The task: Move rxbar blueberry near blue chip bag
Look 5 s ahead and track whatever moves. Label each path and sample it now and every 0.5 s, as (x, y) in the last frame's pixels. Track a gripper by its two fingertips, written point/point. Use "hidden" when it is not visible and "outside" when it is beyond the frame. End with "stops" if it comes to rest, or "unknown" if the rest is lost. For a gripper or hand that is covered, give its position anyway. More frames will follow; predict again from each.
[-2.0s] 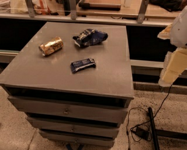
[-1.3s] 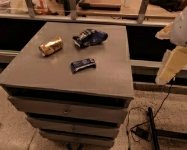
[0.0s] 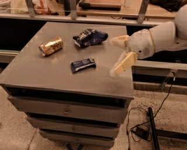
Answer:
robot gripper with yellow fingers: (112, 74)/(110, 41) (102, 76)/(105, 42) (100, 75)/(104, 42) (98, 75)/(103, 43) (97, 75)/(101, 45) (95, 75)/(100, 47) (93, 76)/(99, 49) (92, 73)/(97, 52) (90, 68)/(96, 53) (92, 61)/(93, 55) (92, 60)/(92, 58)

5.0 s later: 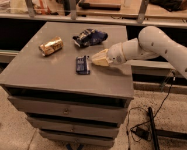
robot gripper with yellow fingers: (92, 60)/(92, 58) (91, 60)/(91, 58) (88, 59)/(88, 57) (80, 65)/(87, 50) (74, 74)/(91, 44) (74, 77)/(94, 46) (75, 78)/(97, 48) (75, 79)/(97, 51) (75, 79)/(98, 53) (75, 75)/(89, 58) (76, 71)/(86, 59)

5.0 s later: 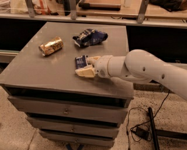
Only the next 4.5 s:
blue rxbar blueberry bar: (82, 64) (80, 64) (80, 64) (80, 64) (80, 64) (86, 58) (96, 47) (100, 41) (102, 42) (103, 42)
robot gripper with yellow fingers: (76, 71)/(86, 59) (77, 69)/(84, 61) (77, 69)/(84, 61) (77, 69)/(84, 61) (77, 69)/(84, 61) (82, 64)/(89, 56) (91, 52)/(100, 45) (95, 46)/(104, 39) (97, 46)/(106, 40) (99, 46)/(108, 41)

